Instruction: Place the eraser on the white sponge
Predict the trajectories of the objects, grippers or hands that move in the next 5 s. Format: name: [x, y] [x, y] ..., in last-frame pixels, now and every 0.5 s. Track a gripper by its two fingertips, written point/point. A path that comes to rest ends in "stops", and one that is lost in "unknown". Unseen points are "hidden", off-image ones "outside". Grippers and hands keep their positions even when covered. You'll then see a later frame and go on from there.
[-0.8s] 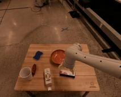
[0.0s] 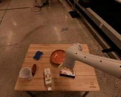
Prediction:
black eraser with white label: [67, 74] [67, 74] [67, 74] [67, 74] [67, 74] [67, 74] [68, 73] [69, 73] [71, 73] [67, 72] [59, 69]
robot's right gripper: [71, 73]/[58, 69] [71, 73]/[58, 69] [71, 73]/[58, 69] [71, 70]/[58, 68] [70, 66]/[59, 70] [71, 65]/[62, 72] [71, 68]/[63, 75] [70, 69]/[65, 73] [69, 71]/[69, 72] [64, 69]/[63, 70] [53, 68]/[52, 69]

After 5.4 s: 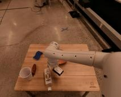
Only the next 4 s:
black eraser with white label: [56, 69] [55, 68] [51, 61] [47, 58] [43, 55] [40, 54] [38, 54] [36, 55] [35, 55]
robot's right gripper: [53, 68]/[52, 69] [52, 66]/[51, 67] [49, 61]/[48, 61] [44, 57]/[44, 58] [41, 54]/[40, 55] [39, 51]/[35, 55] [38, 49]/[31, 57] [38, 49]/[31, 58] [41, 48]/[35, 56]

